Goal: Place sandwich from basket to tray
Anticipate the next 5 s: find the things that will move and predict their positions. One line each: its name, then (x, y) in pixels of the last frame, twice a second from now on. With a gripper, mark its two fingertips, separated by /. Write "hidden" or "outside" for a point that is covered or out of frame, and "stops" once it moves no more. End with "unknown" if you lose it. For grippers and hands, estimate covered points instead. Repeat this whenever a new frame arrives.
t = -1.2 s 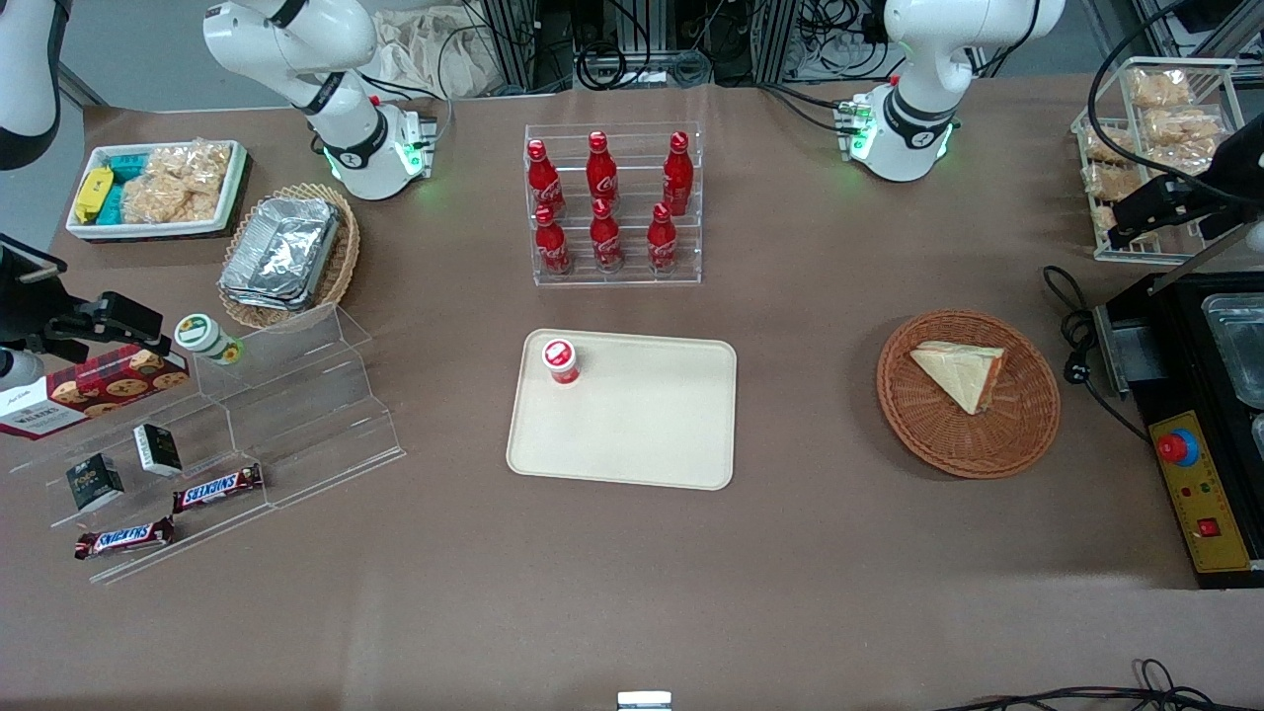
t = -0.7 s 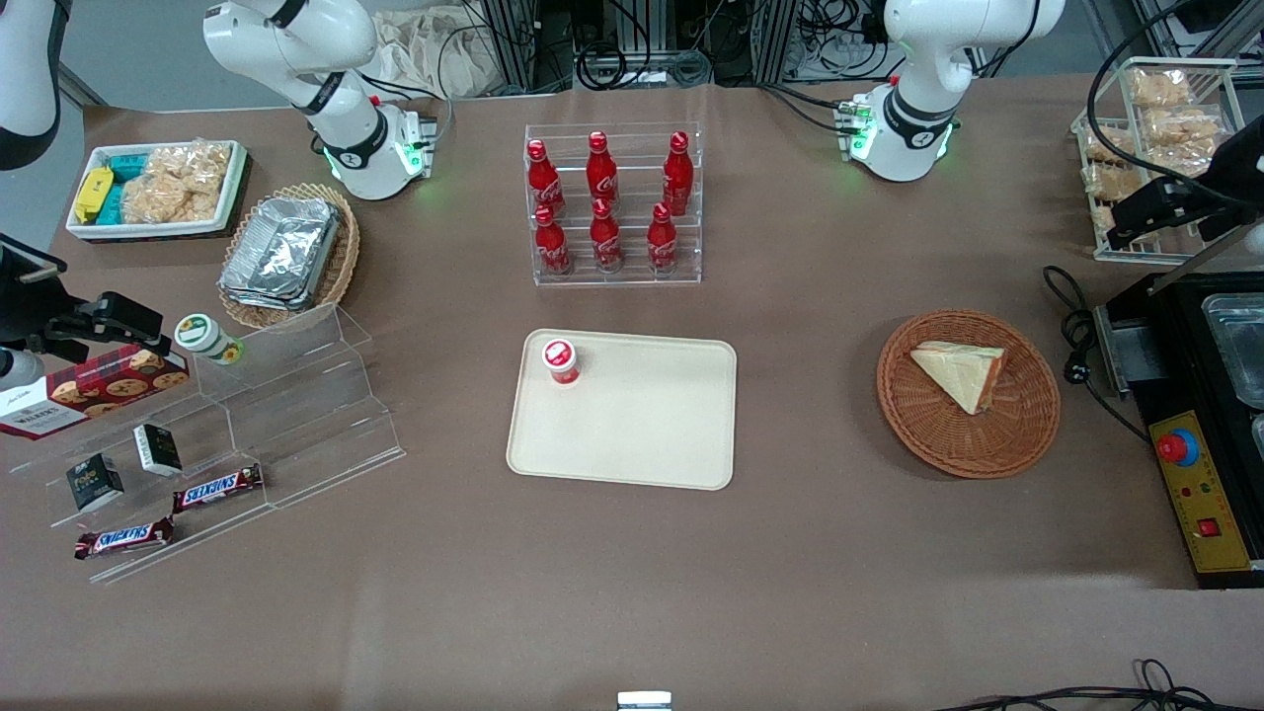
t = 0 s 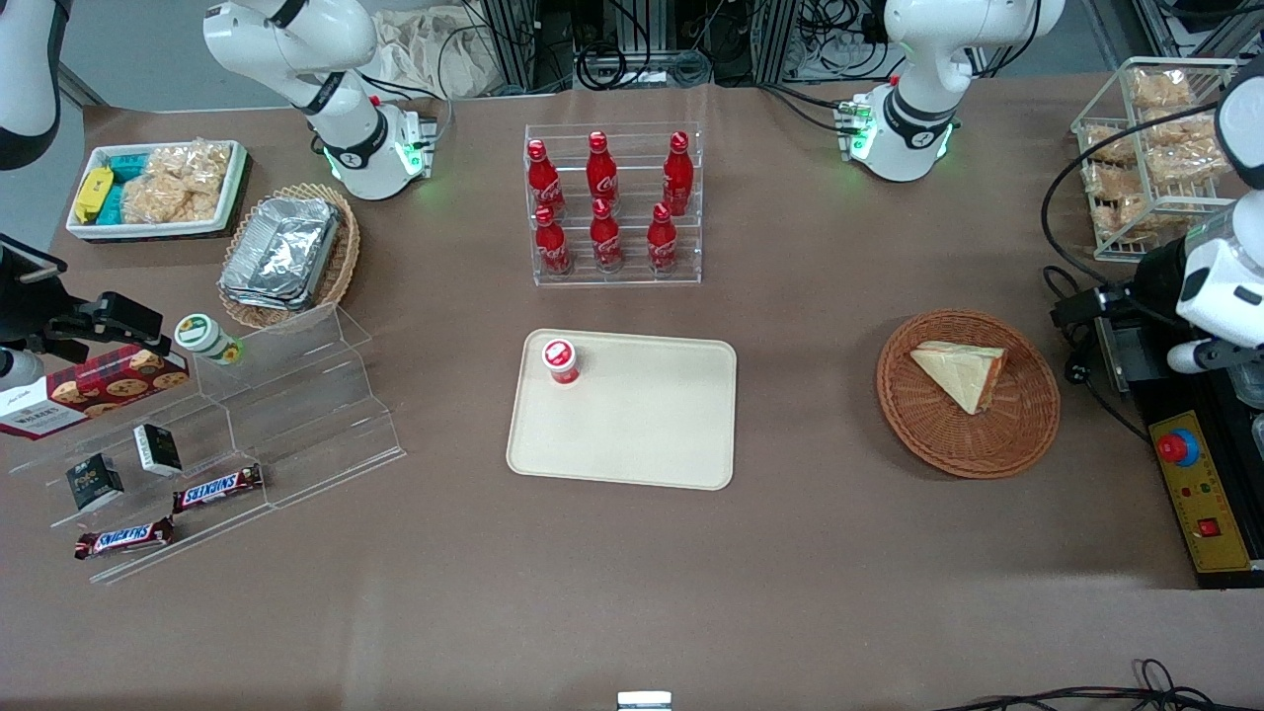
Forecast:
triangular sandwich: (960, 373) (960, 373) (960, 373) (964, 376) (969, 379) (974, 382) (977, 337) (888, 324) (771, 328) hidden hidden
gripper: (1059, 326)/(1122, 311) (1019, 373)/(1071, 352) (980, 390)/(1026, 369) (965, 393)/(1008, 372) (970, 391)/(992, 379) (987, 399)/(999, 394) (1008, 354)/(1025, 350) (881, 291)/(902, 286) (763, 317)/(781, 315) (715, 385)/(731, 383) (696, 408)/(718, 406)

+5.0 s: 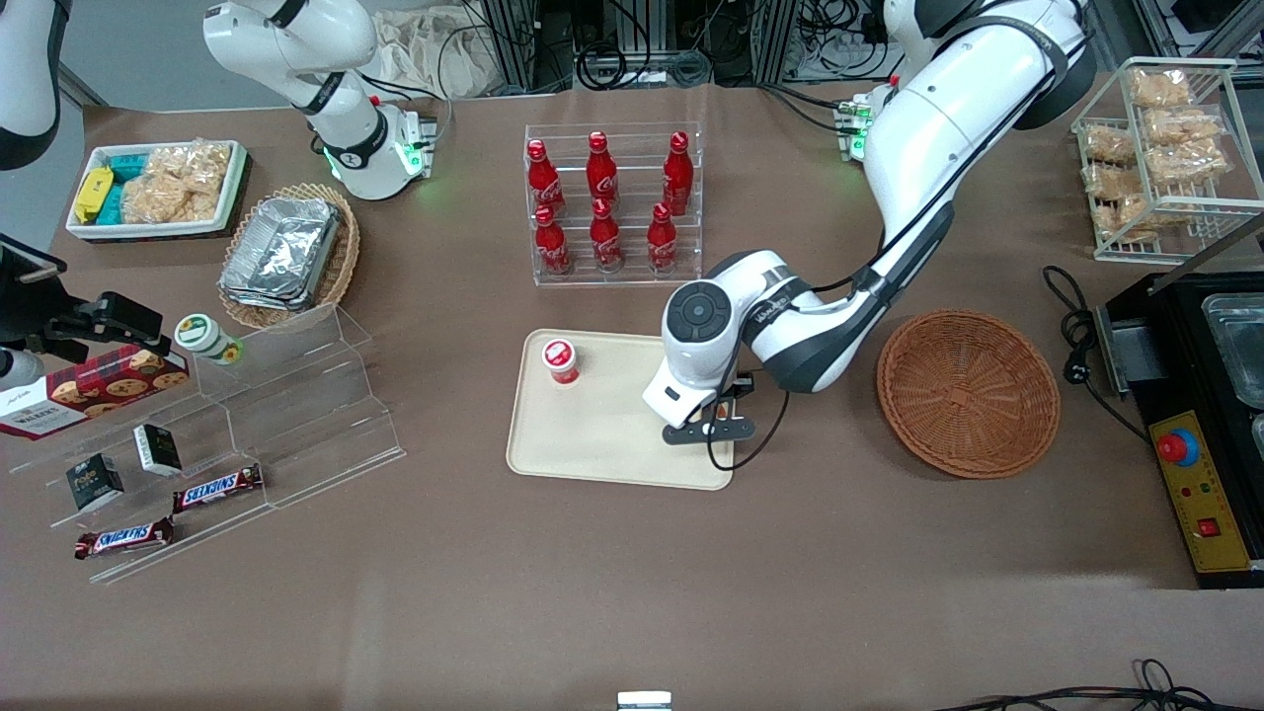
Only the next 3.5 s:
gripper: (698, 408)/(719, 406) (678, 411)/(724, 405) (718, 403)/(778, 378) (822, 373)/(888, 340) (1015, 361)/(1091, 337) (1129, 325)/(1211, 313) (1177, 270)/(1259, 263) (1172, 255)/(1255, 250)

